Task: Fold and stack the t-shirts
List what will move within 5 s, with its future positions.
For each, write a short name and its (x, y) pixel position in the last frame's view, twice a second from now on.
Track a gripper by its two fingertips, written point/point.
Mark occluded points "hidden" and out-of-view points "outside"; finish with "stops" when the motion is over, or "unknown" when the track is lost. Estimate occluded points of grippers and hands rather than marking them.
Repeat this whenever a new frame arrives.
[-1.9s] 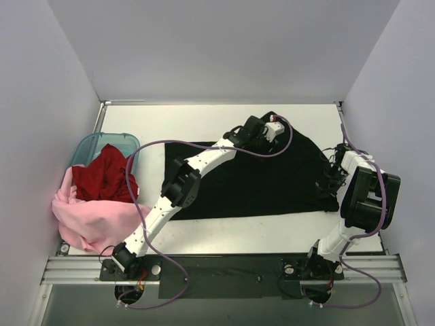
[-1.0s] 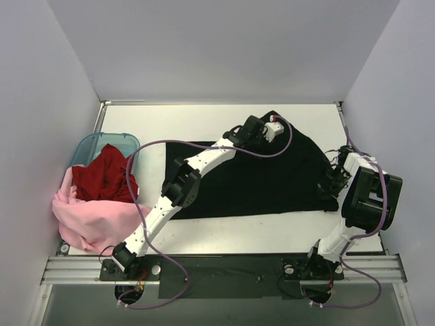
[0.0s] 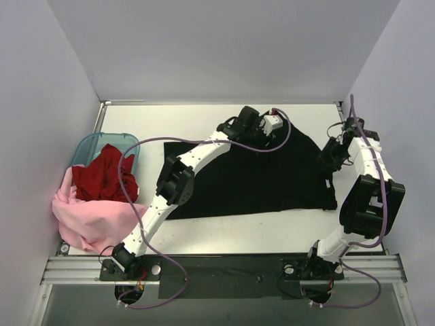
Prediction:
black t-shirt: (251, 173) (251, 173) (251, 173) (251, 173) (251, 172) (251, 172) (251, 173) (250, 176) (249, 182) (248, 187) (248, 187)
robot's left gripper: (266, 146)/(270, 153) (202, 113)/(209, 118) (160, 130)/(169, 134) (162, 141)/(168, 147) (165, 138)/(170, 145) (170, 141)/(173, 146) (172, 151)/(172, 151) (170, 148)/(170, 148) (165, 174)/(165, 174) (164, 169)/(164, 169) (164, 167)/(164, 175)
robot's right gripper: (314, 166)/(319, 170) (302, 103)/(313, 111) (285, 109)/(292, 119) (275, 118)/(276, 120) (276, 120)/(277, 121) (278, 114)/(279, 115) (280, 122)/(282, 123) (301, 145)/(302, 146) (308, 181)/(309, 182) (313, 190)/(314, 191) (309, 192)/(316, 198)

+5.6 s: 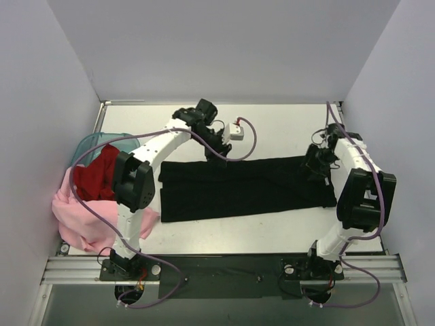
robot's left gripper: (225, 159)/(225, 166) (205, 173)/(207, 177) (199, 163)/(201, 168) (192, 168)/(195, 173) (190, 169)/(193, 175) (190, 169)/(192, 175) (199, 154)/(201, 160) (263, 163)/(264, 172) (276, 171)/(277, 183) (271, 174)/(272, 185) (270, 176)/(271, 187)
robot's right gripper: (298, 174)/(307, 179) (290, 181)/(298, 184) (285, 162)/(295, 163) (284, 168)/(287, 168) (280, 163)/(282, 163) (273, 155)/(276, 154) (305, 152)/(315, 158) (307, 174)/(313, 185) (306, 176)/(308, 180) (310, 167)/(311, 169) (314, 174)/(315, 176)

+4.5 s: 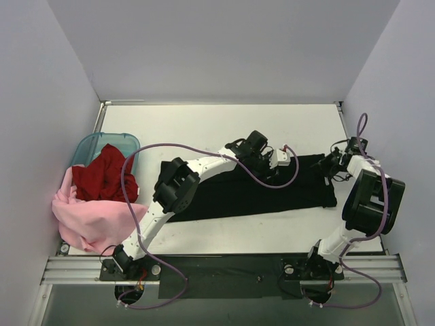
robot's left gripper: (271, 174)/(272, 185) (270, 177)/(271, 187) (270, 177)/(270, 187) (267, 162)/(268, 166) (192, 156)/(192, 157) (170, 173)/(172, 181) (168, 180)/(168, 185) (167, 183)/(167, 183) (164, 172)/(163, 185) (170, 175)/(167, 184) (166, 179)/(165, 182)
robot's right gripper: (310, 167)/(311, 169) (313, 175)/(315, 176) (321, 164)/(326, 168) (292, 173)/(293, 174) (301, 156)/(302, 157) (303, 185)/(305, 186) (307, 188)/(308, 189) stops

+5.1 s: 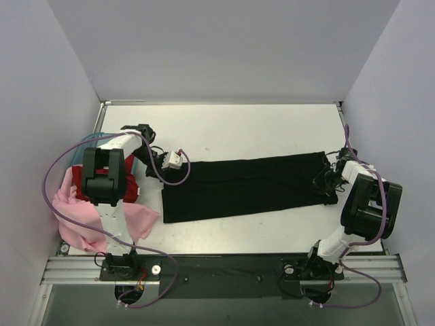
black t-shirt: (248, 186) (248, 187) (247, 190) (247, 190) (247, 188) (247, 187) (245, 188) (245, 184) (244, 174) stops
robot's left gripper: (166, 180)/(166, 180) (164, 180)/(164, 180) (164, 192)/(163, 194) (167, 168)/(165, 173) (173, 169)/(175, 177) (171, 174)/(171, 174) (164, 173)/(168, 178) (172, 186)/(172, 186) (189, 209)/(189, 209) (186, 205)/(187, 208) (178, 197)/(180, 200)
robot's right gripper: (308, 190)/(309, 191) (308, 190)/(310, 191) (310, 190)/(311, 192) (319, 183)/(320, 184) (316, 192)/(318, 194) (318, 188)/(319, 190) (319, 171)/(321, 172) (310, 186)/(312, 187) (297, 130)/(298, 132) (294, 115)/(297, 119) (298, 129)/(303, 138)

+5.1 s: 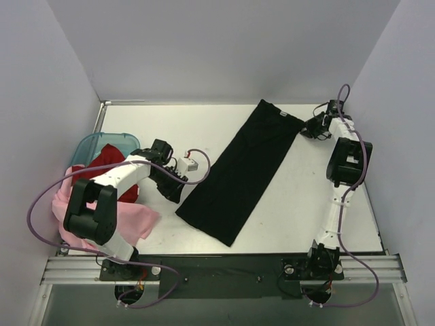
black t-shirt: (244, 172) (252, 165) (252, 165) (252, 165) (250, 169) (246, 178) (248, 171) (249, 160) stops
robot's left gripper: (177, 199)/(179, 202) (175, 210)/(176, 215) (198, 206)/(192, 221) (210, 212)/(204, 223) (204, 217)/(204, 217) (204, 239)/(204, 239) (217, 196)/(217, 196) (226, 157)/(226, 157) (226, 151)/(226, 151) (221, 124)/(225, 130) (230, 158)/(230, 158)
robot's right gripper: (298, 129)/(300, 133) (290, 105)/(293, 116) (295, 141)/(307, 154) (263, 231)/(278, 236) (261, 227)/(264, 228) (266, 242)/(268, 243) (271, 207)/(273, 208) (273, 171)/(274, 172) (276, 169)/(277, 170) (287, 162)/(291, 165) (269, 165)/(271, 166)

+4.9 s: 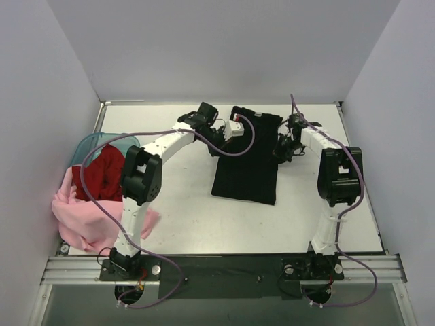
black t-shirt: (249, 157) (250, 157) (250, 157) (250, 157) (250, 157) (250, 157) (250, 157) (248, 166) (245, 181) (247, 175) (250, 170)
robot's left gripper: (228, 156)/(228, 156) (221, 153)/(221, 153) (223, 141)/(224, 142) (225, 186)/(217, 202) (219, 191)/(217, 195) (218, 194)/(218, 194) (218, 194)/(218, 194) (216, 201)/(216, 201) (209, 202)/(209, 202) (221, 154)/(221, 154) (227, 138)/(227, 138)
robot's right gripper: (268, 163)/(270, 164) (271, 166)/(273, 167) (275, 157)/(282, 162) (268, 196)/(284, 204) (269, 204)/(275, 209) (271, 203)/(280, 210) (270, 196)/(278, 207) (274, 208)/(275, 209) (273, 221)/(275, 223) (279, 166)/(281, 168) (281, 151)/(282, 153)

